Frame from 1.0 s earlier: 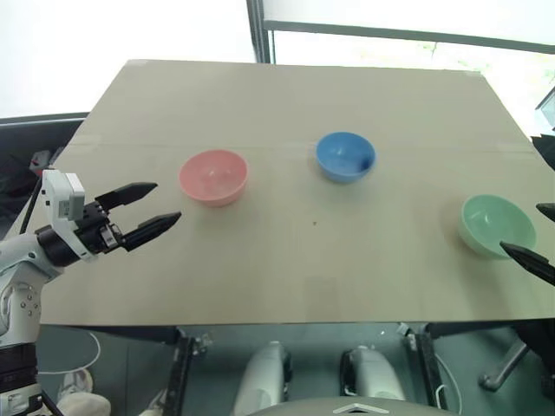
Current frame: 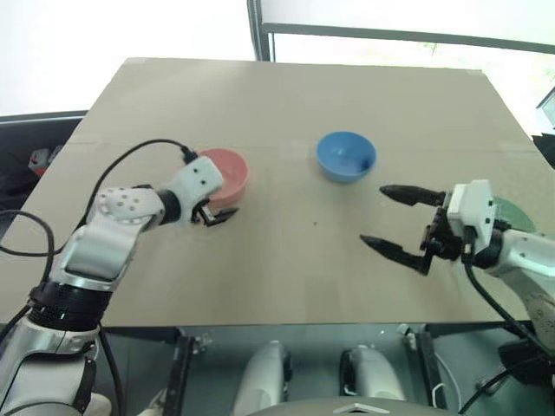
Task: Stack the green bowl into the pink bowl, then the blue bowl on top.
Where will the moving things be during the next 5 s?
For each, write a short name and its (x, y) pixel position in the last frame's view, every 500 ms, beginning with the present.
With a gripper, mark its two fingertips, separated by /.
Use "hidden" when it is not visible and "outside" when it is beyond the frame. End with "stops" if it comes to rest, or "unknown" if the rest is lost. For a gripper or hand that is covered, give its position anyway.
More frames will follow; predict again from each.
pink bowl: (213, 178) (226, 180) (302, 203) (322, 208) (321, 210) (317, 212) (321, 213) (321, 213) (310, 215) (310, 215) (316, 214)
green bowl: (498, 226) (498, 226) (498, 226) (498, 226) (499, 225) (453, 173) (325, 177) (320, 211) (309, 212) (309, 212) (315, 211)
blue bowl: (345, 157) (345, 157) (345, 157) (345, 157) (345, 157) (343, 157) (349, 157) (345, 157) (334, 155) (349, 145) (327, 135)
left gripper: (217, 185)/(239, 209) (245, 200)/(249, 205) (305, 220)/(309, 232) (330, 199)/(333, 232) (310, 171)/(318, 205) (294, 169)/(305, 213) (257, 173)/(276, 205) (253, 179)/(274, 209) (253, 177)/(276, 208) (245, 184)/(270, 214) (245, 183)/(269, 213)
right gripper: (379, 188)/(360, 236) (374, 187)/(354, 234) (401, 183)/(374, 225) (465, 191)/(425, 217) (478, 228)/(464, 236) (431, 191)/(416, 195) (316, 199)/(303, 209) (337, 155)/(328, 191) (349, 161)/(345, 188) (347, 172)/(343, 177) (335, 166)/(324, 178)

